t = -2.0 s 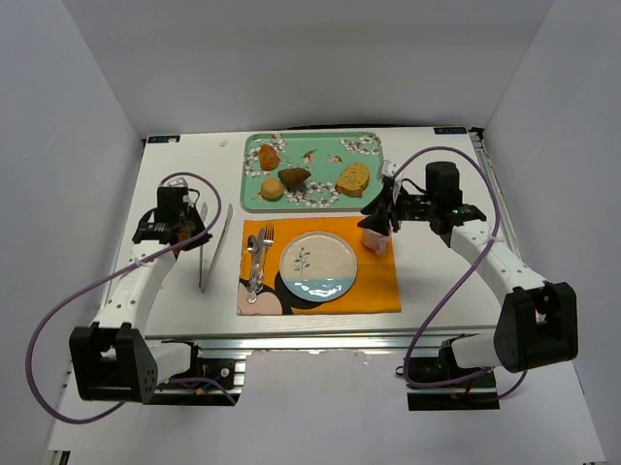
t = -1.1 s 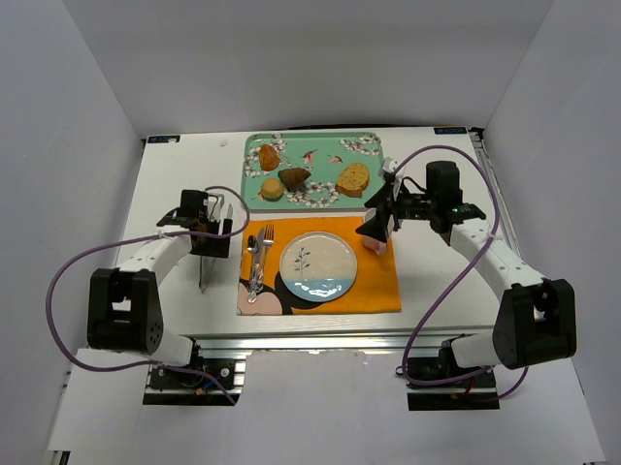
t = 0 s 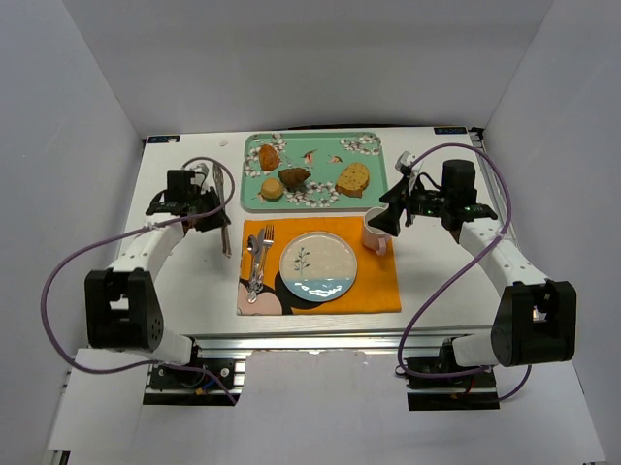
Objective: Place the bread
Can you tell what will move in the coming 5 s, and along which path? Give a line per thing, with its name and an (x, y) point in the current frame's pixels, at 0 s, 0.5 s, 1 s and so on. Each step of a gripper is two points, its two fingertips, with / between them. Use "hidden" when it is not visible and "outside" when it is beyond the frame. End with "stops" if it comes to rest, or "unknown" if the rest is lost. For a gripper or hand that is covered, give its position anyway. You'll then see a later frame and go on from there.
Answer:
metal tongs: (222, 210) (245, 206) (247, 206) (249, 208) (251, 206) (254, 211) (260, 225) (281, 273) (283, 265) (286, 237) (306, 209)
small round bun: (272, 189) (272, 189) (272, 189) (273, 188) (274, 187) (274, 187) (286, 193) (314, 253) stops
robot's left gripper: (224, 224)/(229, 223) (243, 217)/(250, 210) (245, 217)/(251, 208) (249, 220)/(255, 210) (252, 216)/(256, 207) (255, 218)/(257, 213) (265, 235)/(267, 230) (281, 282)/(284, 278) (279, 279)/(288, 270) (281, 253)/(287, 246) (309, 223)/(314, 215)

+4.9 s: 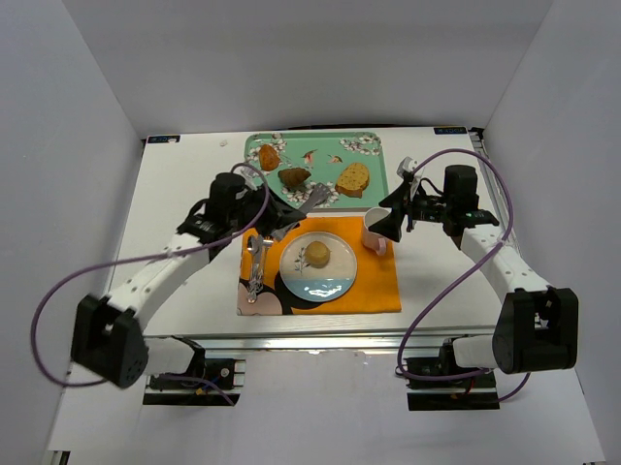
metal tongs: (302, 211) (315, 204) (321, 204) (324, 205) (326, 198) (327, 199) (327, 202) (328, 202) (324, 198) (310, 210) (292, 238)
seeded bread slice: (352, 179) (352, 179) (352, 179) (352, 179) (353, 179) (354, 178) (354, 175) (353, 173) (350, 172) (342, 179) (330, 204)
robot's left gripper: (299, 223)/(305, 216) (316, 215)/(322, 206) (319, 218)/(325, 207) (322, 217)/(328, 206) (325, 211)/(330, 199) (327, 211)/(331, 199) (329, 211)/(330, 205) (330, 209)/(331, 205) (326, 204)/(327, 200) (311, 222)/(312, 218) (291, 252)/(293, 248)

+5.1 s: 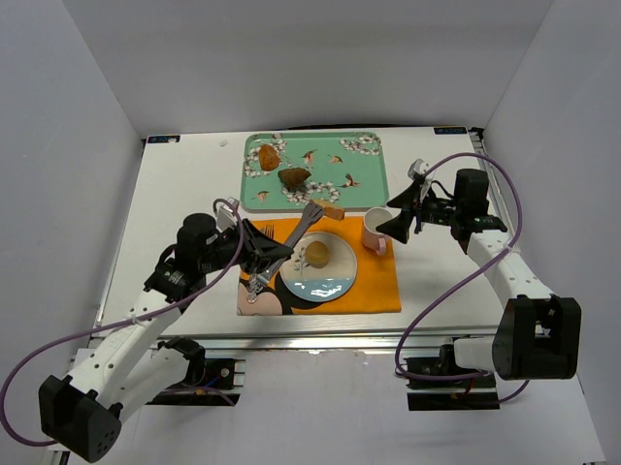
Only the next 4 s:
metal tongs: (288, 244) (293, 267) (290, 277) (288, 279) (284, 283) (250, 247) (207, 232) (183, 239) (185, 244)
seeded bread slice: (328, 209) (331, 243) (332, 245) (335, 248) stops
robot's left gripper: (291, 254)/(293, 250) (293, 278)/(295, 275) (288, 289)/(293, 284) (286, 289)/(292, 283) (283, 292)/(287, 288) (257, 242)/(259, 241) (185, 253)/(187, 252) (187, 245)/(189, 244) unknown
robot's right gripper: (376, 227)/(386, 204) (376, 226)/(386, 203) (376, 225)/(387, 203) (376, 225)/(387, 203) (376, 225)/(386, 203) (372, 235)/(380, 210) (347, 236)/(358, 210) (350, 225)/(368, 203) unknown

